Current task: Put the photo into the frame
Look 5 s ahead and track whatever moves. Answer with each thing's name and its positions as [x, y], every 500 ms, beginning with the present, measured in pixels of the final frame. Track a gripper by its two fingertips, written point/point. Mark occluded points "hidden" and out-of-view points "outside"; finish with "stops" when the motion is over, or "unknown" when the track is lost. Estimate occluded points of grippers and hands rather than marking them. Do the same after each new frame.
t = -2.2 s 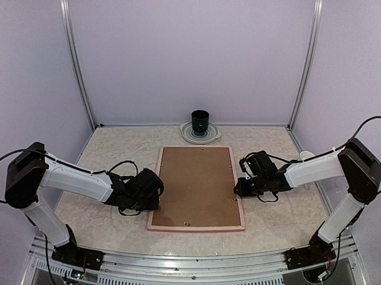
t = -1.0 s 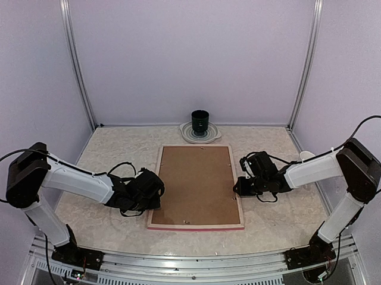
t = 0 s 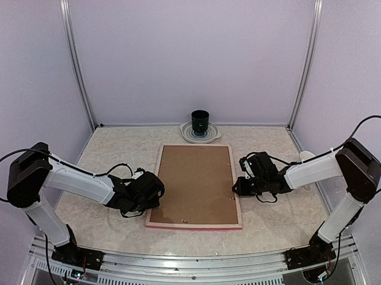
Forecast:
wooden picture frame with brown backing: [195, 179] [195, 179] [195, 179] [194, 180] [192, 184] [191, 187] [191, 188] [191, 188] [191, 188] [194, 188] [190, 189]
robot's left gripper: [147, 199]/[154, 197] [147, 198]/[153, 197] [147, 198]/[152, 197] [145, 199]/[153, 196] [141, 196]/[153, 195] [139, 193]/[156, 191] [128, 188]/[152, 184] [126, 187]/[147, 180] [141, 186]/[160, 179] [151, 181]/[169, 175] [151, 176]/[170, 170]
robot's right gripper: [233, 189]/[237, 190] [232, 189]/[236, 189] [232, 190]/[236, 190] [232, 190]/[235, 190] [231, 191]/[234, 191] [232, 192]/[234, 191] [231, 189]/[243, 187] [228, 189]/[244, 186] [226, 194]/[243, 192] [223, 199]/[239, 196] [218, 208]/[233, 204]

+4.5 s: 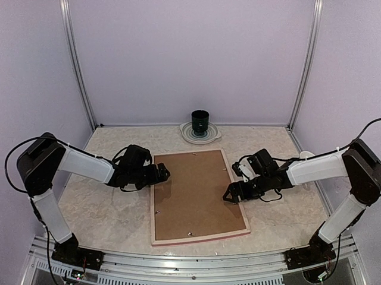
wooden picture frame with brown backing: [194, 188] [190, 189] [187, 190] [185, 191] [185, 191] [185, 191] [185, 191] [185, 191] [185, 191] [187, 192] [189, 192]
robot's left gripper: [151, 181]/[169, 175] [151, 176]/[170, 170] [153, 170]/[172, 165] [154, 168]/[172, 161] [134, 166]/[153, 157] [125, 195]/[144, 185] [122, 215]/[142, 204] [120, 223]/[141, 212] [122, 220]/[143, 209] [122, 215]/[142, 204] [122, 209]/[142, 198]
robot's right gripper: [223, 199]/[239, 196] [218, 208]/[233, 204] [209, 224]/[223, 218] [210, 225]/[225, 217] [224, 190]/[241, 186] [231, 163]/[248, 163] [224, 160]/[241, 160] [223, 160]/[239, 161] [223, 166]/[238, 167] [229, 173]/[244, 174] [232, 178]/[248, 179]

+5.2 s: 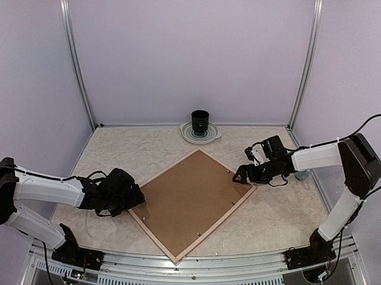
wooden picture frame with brown backing: [190, 192] [191, 192] [192, 190] [193, 189] [194, 188] stops
robot's left gripper: [123, 207]/[143, 196] [124, 200]/[145, 190] [127, 192]/[148, 183] [132, 183]/[152, 175] [139, 174]/[159, 167] [144, 169]/[163, 162] [134, 181]/[153, 174] [132, 184]/[150, 179] [132, 185]/[149, 182] [134, 185]/[149, 183] [137, 184]/[149, 182]
robot's right gripper: [233, 180]/[249, 180] [234, 186]/[250, 186] [236, 191]/[253, 191] [237, 198]/[254, 197] [238, 204]/[256, 203] [239, 207]/[258, 207] [237, 199]/[257, 198] [238, 196]/[257, 196] stops

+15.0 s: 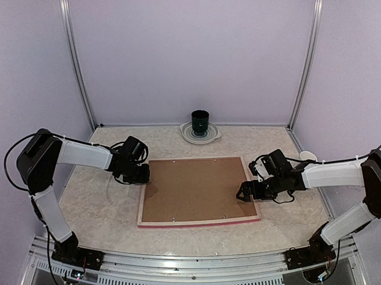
robot's left gripper: [143, 179]/[148, 179] [142, 180]/[150, 179] [143, 181]/[150, 180] [143, 181]/[149, 180] [143, 181]/[149, 180] [142, 179]/[151, 178] [138, 173]/[153, 172] [130, 177]/[150, 175] [132, 177]/[150, 175] [134, 177]/[152, 174] [135, 178]/[153, 176]
robot's right gripper: [237, 196]/[256, 195] [237, 196]/[256, 195] [237, 196]/[256, 195] [237, 196]/[256, 195] [237, 196]/[256, 195] [237, 196]/[256, 195] [239, 196]/[257, 194] [241, 188]/[258, 186] [244, 185]/[257, 183] stops

